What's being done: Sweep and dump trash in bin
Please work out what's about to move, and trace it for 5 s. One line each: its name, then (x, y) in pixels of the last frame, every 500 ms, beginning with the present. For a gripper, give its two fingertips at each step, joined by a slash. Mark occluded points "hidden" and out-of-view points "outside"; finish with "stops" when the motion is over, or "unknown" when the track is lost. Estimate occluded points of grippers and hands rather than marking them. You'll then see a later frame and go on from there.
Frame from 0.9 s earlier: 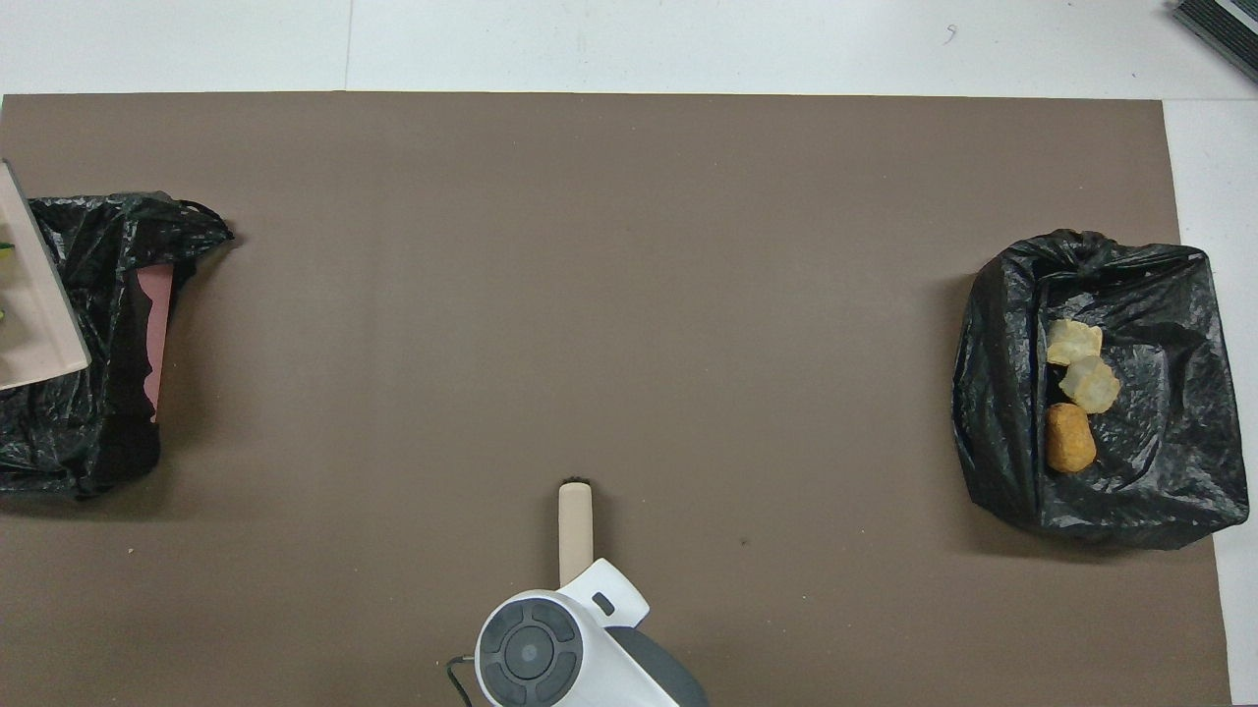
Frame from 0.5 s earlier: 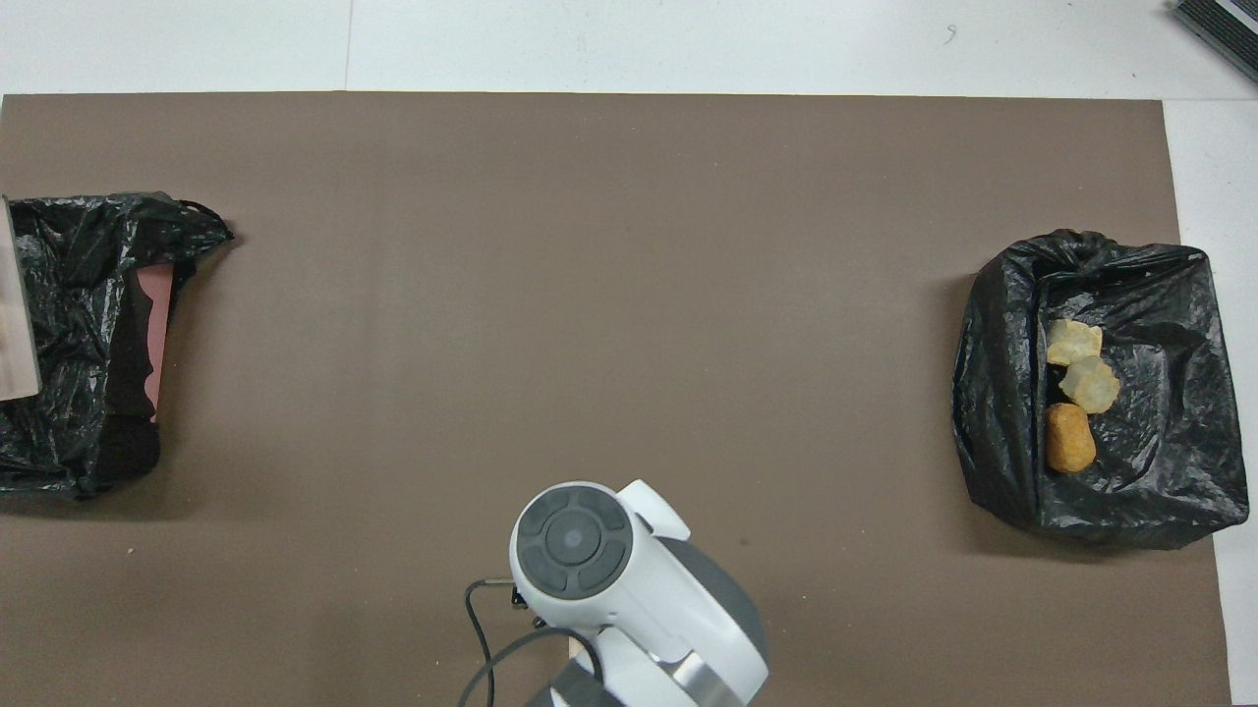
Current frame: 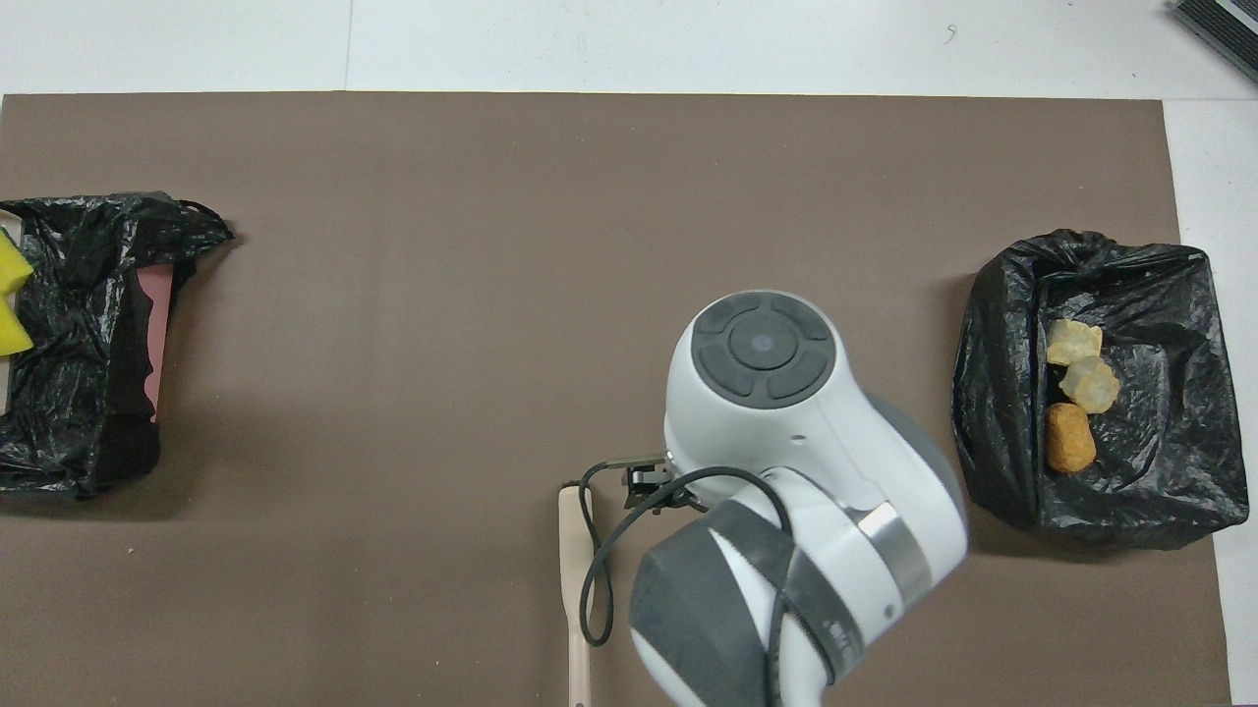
beige dustpan: (2, 324) hidden hidden hidden (88, 309) (323, 287) (533, 281) (582, 283) stops
tan food scrap: hidden (22, 379) hidden hidden hidden hidden (2, 405) stops
robot's left gripper: outside outside outside outside outside (245, 374)/(220, 356) (496, 362)/(469, 355) (584, 350)/(559, 349) (599, 340)/(566, 340) (553, 276)/(474, 273) (323, 237)/(229, 220)
robot's right gripper: (752, 497)/(661, 502) (949, 390)/(851, 399) (1100, 344)/(994, 347) (1203, 322)/(1088, 320) (1246, 342)/(1126, 335) (1224, 343)/(1106, 338) (1226, 345)/(1111, 340) stops

